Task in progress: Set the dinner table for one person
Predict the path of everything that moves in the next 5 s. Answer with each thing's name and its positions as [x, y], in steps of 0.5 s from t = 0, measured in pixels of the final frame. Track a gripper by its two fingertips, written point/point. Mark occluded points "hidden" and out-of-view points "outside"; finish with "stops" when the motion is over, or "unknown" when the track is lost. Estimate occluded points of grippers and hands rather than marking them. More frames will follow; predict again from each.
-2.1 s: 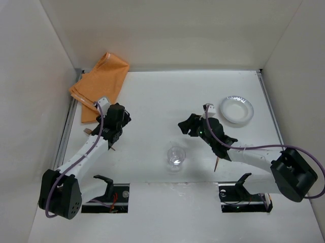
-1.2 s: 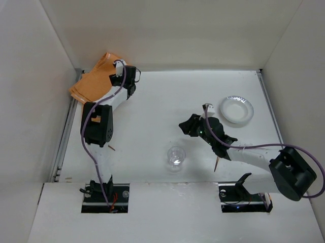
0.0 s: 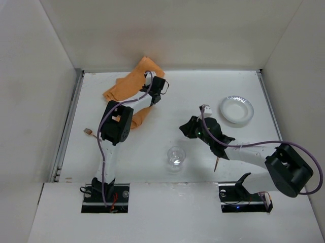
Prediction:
orange cloth placemat: [135, 94] [141, 99] [142, 99] [142, 99] [142, 99] [143, 100] [145, 100] [155, 104] [160, 106] stops
left gripper: [142, 90]/[144, 92] [132, 96]/[139, 91] [124, 97]/[129, 99] [122, 97]/[121, 103] [120, 96]/[118, 100] [133, 92]/[132, 96] [153, 86]/[154, 91] [176, 90]/[184, 96] [152, 101]/[162, 110] [130, 116]/[136, 124] [123, 128]/[127, 132]
right gripper: [180, 128]/[185, 136] [180, 126]/[185, 134] [176, 127]/[182, 135] [172, 129]/[178, 137] [168, 131]/[175, 140] [173, 128]/[179, 136] [181, 121]/[186, 131] [197, 118]/[198, 126] [200, 121]/[200, 128] [199, 125]/[199, 130] [197, 127]/[198, 132]

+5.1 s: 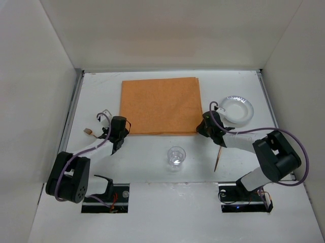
orange cloth placemat: [160, 106] [163, 111] [166, 114] [167, 117] stops
white plate: [237, 110] [237, 110] [237, 110] [237, 110] [237, 110] [237, 110] [237, 110] [236, 111] [215, 101] [185, 107] [165, 111]
left gripper: [122, 131]/[125, 134] [124, 135]/[126, 138] [123, 133]/[128, 139] [118, 124]/[130, 135] [122, 119]/[134, 130] [126, 116]/[138, 126] [129, 115]/[140, 125] stops
right gripper: [197, 128]/[198, 132] [200, 133]/[201, 136] [205, 133]/[207, 137] [212, 127]/[214, 133] [224, 123]/[226, 130] [238, 121]/[240, 127] [244, 119]/[245, 124] [241, 119]/[242, 122] [223, 107]/[224, 110] [193, 110]/[195, 112] [175, 113]/[177, 116]

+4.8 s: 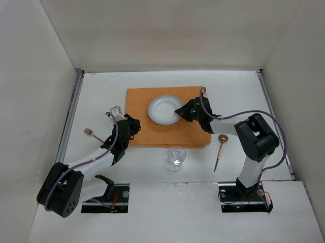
clear drinking glass: [176, 157] [176, 157] [176, 157] [176, 157] [176, 156] [176, 148] [181, 131] [188, 111] [194, 95] stops
right gripper: [175, 111]/[176, 113] [178, 117]/[180, 121] [182, 124]/[186, 128] [181, 141]/[184, 148] [181, 149]/[183, 157] [182, 142]/[184, 147] [187, 125]/[188, 130] [194, 105]/[194, 110] [203, 92]/[202, 97] [219, 115]/[217, 122] [221, 142]/[221, 146]

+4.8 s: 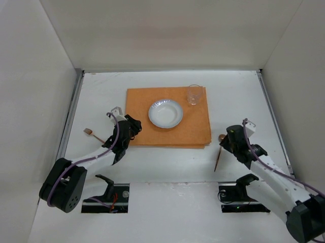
copper spoon: [220, 151] [219, 150] [211, 142] [203, 134] [194, 125] stops
left gripper: [130, 116]/[141, 126] [129, 115]/[141, 125] [129, 115]/[140, 125] [128, 115]/[139, 125] [127, 115]/[139, 125] [125, 116]/[137, 126] [113, 119]/[120, 127] [102, 143]/[106, 140] [105, 138]/[107, 137] [108, 131]/[110, 130] [112, 125]/[114, 124]
right gripper: [222, 140]/[220, 145] [217, 146]/[221, 148] [210, 139]/[213, 140] [202, 130]/[204, 131] [193, 122]/[196, 122] [195, 112]/[196, 119] [190, 123]/[194, 132] stops

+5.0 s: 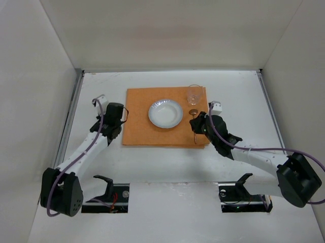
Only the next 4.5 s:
left gripper: [112, 125]/[114, 124] [132, 121]/[135, 121] [135, 127]/[138, 127] [136, 129]/[139, 129] [136, 128]/[139, 128] [137, 128]/[140, 128] [136, 128]/[141, 128] [126, 112]/[140, 115] [105, 120]/[115, 127] [97, 127]/[109, 131]
right gripper: [190, 121]/[193, 132] [190, 121]/[193, 131] [190, 121]/[193, 130] [190, 121]/[193, 131] [190, 122]/[193, 131] [190, 122]/[192, 132] [190, 123]/[192, 131] [190, 122]/[192, 131] [208, 118]/[209, 128] [216, 117]/[215, 127]

